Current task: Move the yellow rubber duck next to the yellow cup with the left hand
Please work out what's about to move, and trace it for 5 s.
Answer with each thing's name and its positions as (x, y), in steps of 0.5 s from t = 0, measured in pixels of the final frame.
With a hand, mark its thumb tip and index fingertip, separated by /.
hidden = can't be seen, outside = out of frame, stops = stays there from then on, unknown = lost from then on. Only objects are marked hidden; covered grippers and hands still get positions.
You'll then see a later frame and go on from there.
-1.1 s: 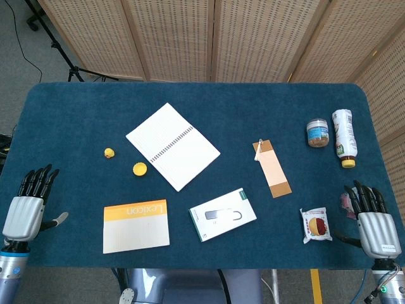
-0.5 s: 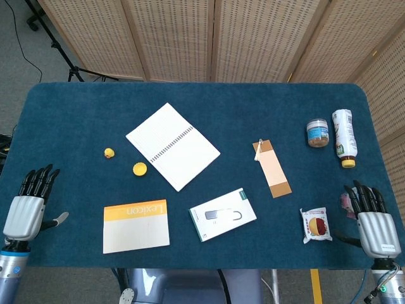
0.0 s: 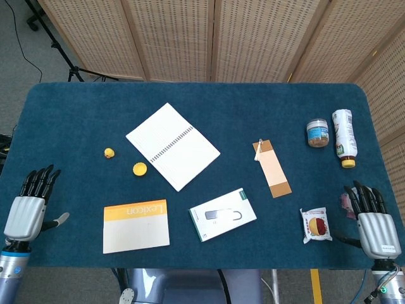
left robot hand: (68, 213)/(61, 170) (74, 204)/(68, 158) (82, 187)/(83, 146) (85, 177)/(90, 145) (85, 169)/(90, 146) (89, 161)/(95, 142) (97, 159)/(102, 141) (101, 158)/(106, 142) (105, 157)/(109, 143) (108, 156)/(111, 145) (108, 156)/(112, 147)

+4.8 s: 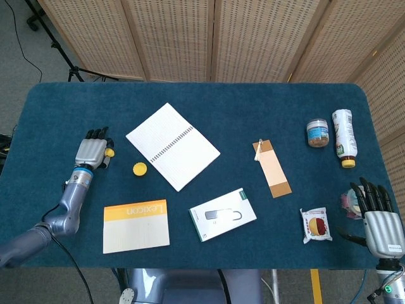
yellow rubber duck: (109, 153) (109, 153) (109, 153) (110, 151) (118, 148) (132, 155) (134, 161) (137, 165) (140, 167) stops
left robot hand: (109, 156)/(112, 146) (107, 157)/(111, 148) (105, 157)/(108, 147) (106, 154)/(109, 145) (115, 151)/(118, 142) (128, 158)/(133, 148) (130, 164)/(135, 154) (133, 168)/(140, 158) (135, 171)/(143, 158) (132, 170)/(140, 154) (121, 167)/(128, 135)
right robot hand: (338, 230)/(351, 183) (338, 229)/(352, 183) (338, 230)/(352, 183) (337, 229)/(352, 183) (338, 230)/(352, 183) (339, 230)/(355, 184) (340, 229)/(356, 183) (341, 229)/(358, 183) stops

